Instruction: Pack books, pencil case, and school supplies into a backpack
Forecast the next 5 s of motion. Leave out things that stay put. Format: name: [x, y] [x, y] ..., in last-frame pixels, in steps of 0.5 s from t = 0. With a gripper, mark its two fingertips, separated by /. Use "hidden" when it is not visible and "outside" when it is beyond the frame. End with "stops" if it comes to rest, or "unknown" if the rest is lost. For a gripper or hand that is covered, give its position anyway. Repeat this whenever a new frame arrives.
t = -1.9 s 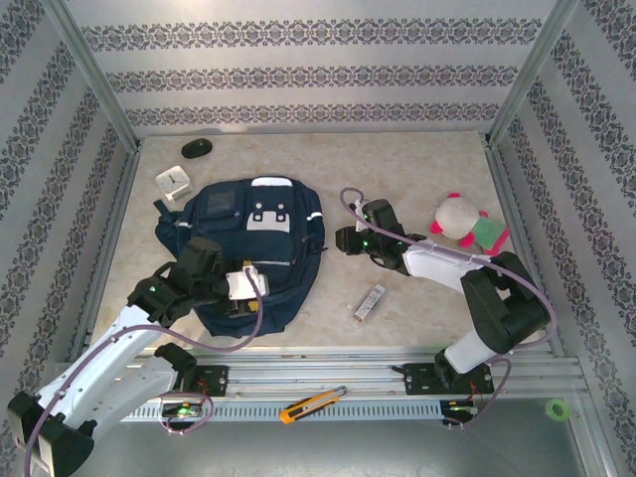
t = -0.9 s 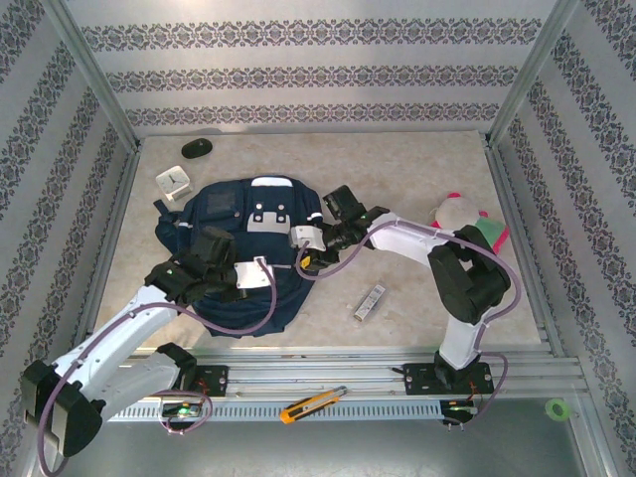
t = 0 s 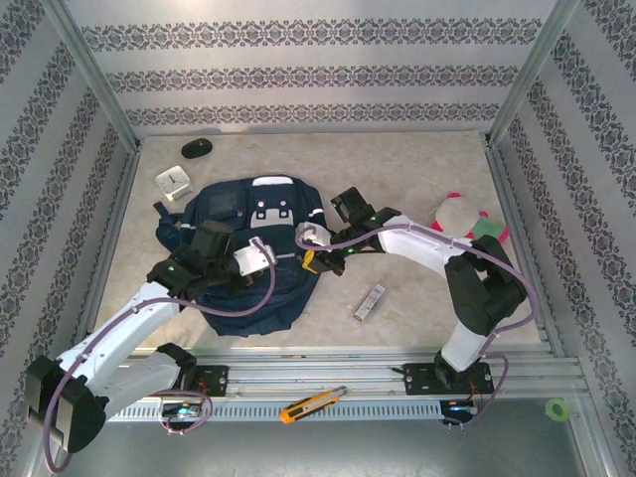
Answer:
navy blue backpack: [248, 251] [251, 250] [247, 246] [250, 245] [253, 243] [254, 241] [254, 241] [255, 243] stops
robot's left gripper: [261, 266]/[262, 266] [265, 263]/[265, 263] [265, 256]/[265, 257] [275, 253]/[281, 260] [276, 248]/[280, 257] [278, 259]/[279, 259] [281, 264]/[281, 264] [278, 257]/[278, 258] [278, 253]/[287, 277] [283, 251]/[294, 282] [291, 264]/[293, 269]
robot's right gripper: [303, 267]/[303, 267] [303, 267]/[303, 267] [301, 258]/[301, 258] [308, 264]/[308, 264] [319, 251]/[319, 251] [323, 239]/[323, 239] [314, 254]/[315, 246] [315, 254]/[315, 254] stops

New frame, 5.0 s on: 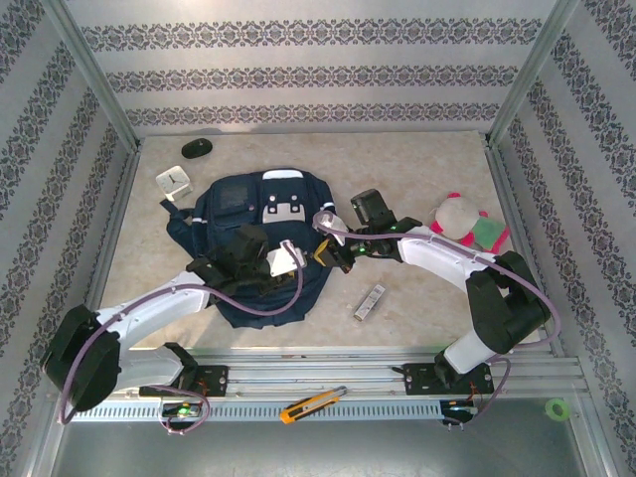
robot's left gripper: [291, 264]/[293, 270] [288, 264]/[289, 265] [290, 258]/[291, 259] [300, 256]/[301, 257] [304, 256]/[305, 257] [303, 252]/[303, 253] [305, 252]/[305, 253] [294, 253]/[295, 254] [294, 243]/[305, 259] [234, 240]/[257, 246] [244, 275]/[248, 273]
robot's right gripper: [315, 257]/[315, 257] [309, 259]/[310, 254] [312, 259]/[312, 259] [318, 258]/[318, 258] [326, 243]/[326, 243] [323, 252]/[323, 252] [332, 246]/[332, 246] [320, 256]/[320, 256] [318, 261]/[318, 261] [333, 242]/[333, 242] [320, 257]/[320, 257]

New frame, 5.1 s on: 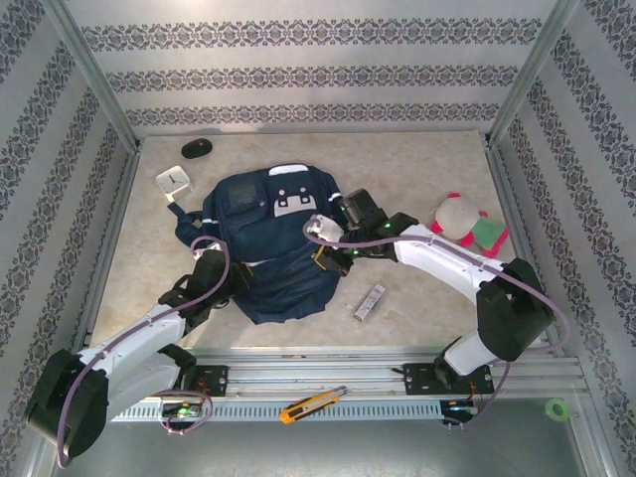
navy blue backpack: [269, 241] [284, 238] [285, 237] [285, 235] [285, 234] [290, 231] [294, 229] stops
robot's left gripper: [248, 271]/[249, 271] [261, 262]/[262, 262] [261, 247]/[273, 243] [255, 250]/[271, 246] [240, 265]/[246, 261] [272, 270]/[272, 270] [277, 263]/[279, 262] [259, 243]/[277, 245] [297, 234]/[314, 255] [304, 229]/[313, 241] [308, 225]/[308, 225]
robot's right gripper: [316, 260]/[316, 260] [311, 263]/[311, 263] [326, 250]/[326, 250] [306, 264]/[306, 264] [306, 259]/[306, 259] [301, 255]/[301, 255] [280, 262]/[280, 262] [282, 247]/[294, 244] [359, 269]/[378, 274] [360, 291]/[381, 299] [352, 298]/[374, 307]

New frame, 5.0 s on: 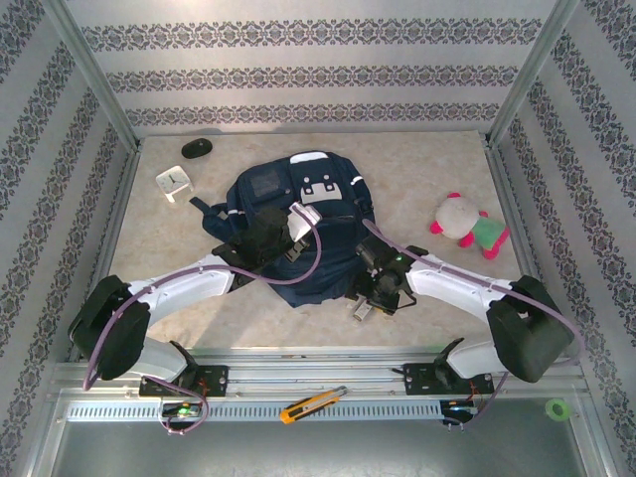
small clear rectangular case: [369, 303] [377, 306] [384, 310] [390, 307] [363, 258] [333, 232] [329, 231] [333, 233] [335, 234] [332, 230] [329, 228]
robot's right gripper: [352, 298]/[374, 307] [357, 300]/[380, 309] [372, 310]/[388, 316] [382, 315]/[396, 321] [347, 247]/[358, 253] [320, 222]/[330, 236] [319, 223]/[328, 240] [320, 234]/[331, 249] [353, 229]/[359, 237] [350, 231]/[357, 238] [321, 218]/[330, 226]

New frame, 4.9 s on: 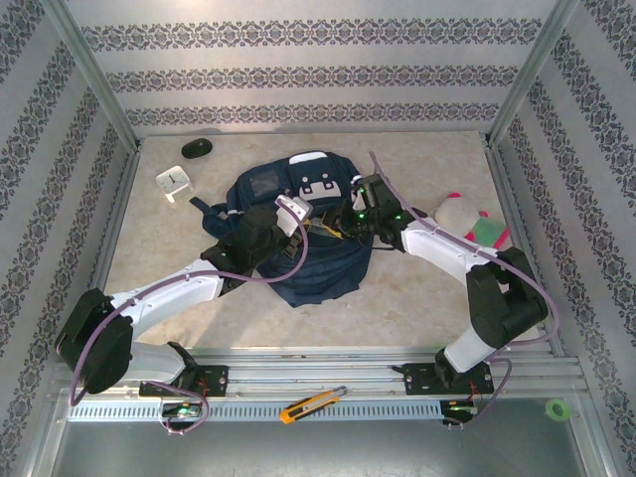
robot's left gripper: [308, 221]/[308, 221] [273, 198]/[300, 219] [268, 232]/[270, 267] [276, 239]/[276, 252] [285, 248]/[285, 249] [294, 253]/[294, 253] [296, 253]/[296, 253] [299, 252]/[299, 252] [300, 251]/[300, 251] [288, 255]/[288, 255] [244, 242]/[265, 254]
robot's right gripper: [324, 221]/[328, 225] [338, 218]/[352, 224] [327, 240]/[343, 240] [347, 252]/[363, 258] [350, 228]/[364, 235] [328, 235]/[343, 237] [297, 251]/[316, 250] [308, 248]/[319, 247] [317, 247]/[320, 247] [347, 240]/[347, 240] [344, 252]/[344, 252]

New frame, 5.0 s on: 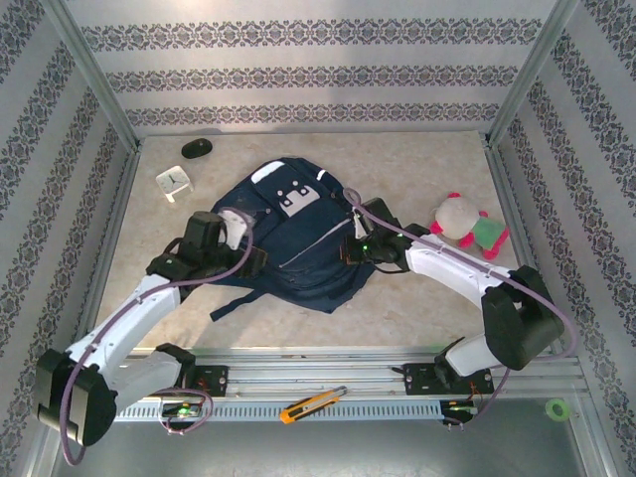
navy blue backpack: [292, 236] [295, 237] [314, 230] [312, 230] [308, 231] [301, 235] [299, 236] [301, 234] [303, 229] stops
robot's left gripper: [242, 242]/[263, 254] [233, 249]/[255, 246] [247, 201]/[269, 211] [318, 244]/[321, 263] [303, 249]/[304, 250] [302, 249]/[304, 273] [335, 248]/[336, 252] [327, 254]/[327, 256] [227, 207]/[262, 224] [192, 233]/[227, 235] [183, 220]/[217, 218]
robot's right gripper: [344, 252]/[344, 252] [328, 268]/[328, 268] [323, 263]/[323, 263] [326, 262]/[326, 262] [354, 251]/[354, 251] [358, 248]/[358, 248] [359, 246]/[359, 246] [357, 238]/[357, 238] [394, 203]/[425, 209] [403, 226]/[437, 224] [409, 218]/[442, 216]

